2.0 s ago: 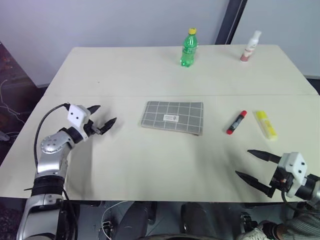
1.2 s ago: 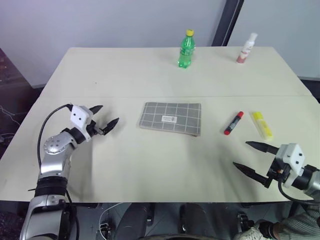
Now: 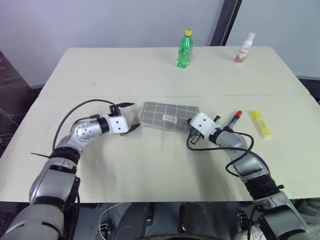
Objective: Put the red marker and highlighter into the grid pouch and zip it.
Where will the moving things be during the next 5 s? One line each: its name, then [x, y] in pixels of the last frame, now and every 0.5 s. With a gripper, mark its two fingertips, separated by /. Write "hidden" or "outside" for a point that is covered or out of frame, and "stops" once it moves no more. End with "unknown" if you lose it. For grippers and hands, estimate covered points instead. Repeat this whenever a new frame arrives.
grey grid pouch: [170, 118] [168, 117] [166, 116] [170, 104] [170, 101] [171, 103] [173, 106] [175, 109] [169, 108] [169, 108] [171, 110]
red and black marker: [233, 122] [232, 122] [231, 122] [229, 121] [229, 121] [229, 121] [229, 121] [229, 121] [228, 121] [227, 121] [223, 101]
left gripper: [135, 104]/[140, 124] [142, 109]/[143, 123] [148, 115]/[147, 122] [150, 109]/[149, 113] [150, 106]/[149, 111] [151, 107]/[150, 112] [153, 110]/[152, 115] [156, 113]/[154, 118] stops
right gripper: [187, 120]/[197, 115] [187, 120]/[199, 111] [187, 121]/[201, 107] [185, 124]/[203, 115] [185, 113]/[192, 111] [183, 118]/[189, 114] [180, 129]/[189, 119] [178, 140]/[189, 124] [207, 129]/[226, 124] [216, 125]/[227, 124] [222, 110]/[229, 108]

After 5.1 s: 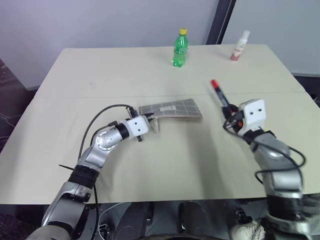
grey grid pouch: [171, 110] [174, 110] [175, 110] [178, 111] [183, 114] [183, 122] [186, 124] [186, 125] [187, 124] [189, 124] [192, 122]
red and black marker: [222, 97] [207, 115] [204, 123] [190, 116] [182, 116] hidden hidden hidden hidden hidden hidden
yellow highlighter: hidden [257, 122] [257, 122] [257, 122] [257, 122] [257, 122] [257, 122] [254, 120] [235, 128] [210, 140] [204, 131]
left gripper: [154, 113]/[153, 119] [155, 113]/[154, 119] [158, 114]/[157, 119] [163, 117]/[162, 122] [169, 117]/[168, 122] [167, 119]/[165, 124] [168, 120]/[167, 125] [168, 121]/[167, 126] [169, 120]/[167, 125] [171, 120]/[169, 125] [174, 122]/[172, 127]
right gripper: [223, 106]/[230, 104] [213, 124]/[218, 118] [211, 129]/[215, 123] [197, 121]/[200, 115] [184, 125]/[188, 117] [192, 144]/[203, 122] [234, 128]/[251, 119] [250, 126]/[263, 124] [235, 137]/[244, 132] [214, 150]/[220, 141] [207, 139]/[213, 130]

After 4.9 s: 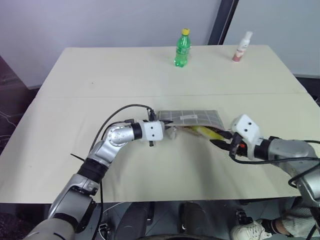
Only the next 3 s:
grey grid pouch: [191, 121] [194, 122] [194, 122] [197, 130] [196, 128] [195, 126] [193, 127]
yellow highlighter: [206, 133] [194, 127] hidden hidden hidden hidden hidden
left gripper: [173, 121]/[171, 127] [177, 122]/[175, 127] [177, 123]/[174, 128] [179, 127]/[177, 131] [179, 126]/[176, 130] [179, 124]/[176, 129] [174, 124]/[171, 128]
right gripper: [210, 140]/[215, 131] [195, 134]/[202, 124] [198, 145]/[207, 124] [179, 166]/[190, 151] [181, 154]/[188, 145] [182, 143]/[187, 139] [201, 143]/[204, 142]

